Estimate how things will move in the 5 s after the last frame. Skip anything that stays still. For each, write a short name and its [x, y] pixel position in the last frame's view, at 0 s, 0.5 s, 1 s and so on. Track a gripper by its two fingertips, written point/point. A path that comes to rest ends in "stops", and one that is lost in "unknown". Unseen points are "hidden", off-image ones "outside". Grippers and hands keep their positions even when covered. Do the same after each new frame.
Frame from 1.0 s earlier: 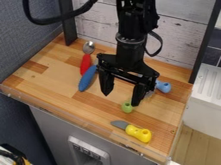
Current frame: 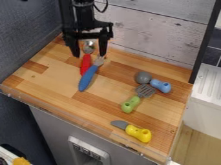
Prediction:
black robot gripper: [77, 57]/[103, 56] [80, 54]/[102, 56] [85, 65]/[105, 68] [84, 66]/[103, 68] [85, 66]/[93, 66] [85, 66]/[89, 66] [85, 66]/[89, 66] [81, 42]/[86, 41] [76, 35]/[80, 34] [71, 27]/[75, 26] [64, 25]/[68, 24]

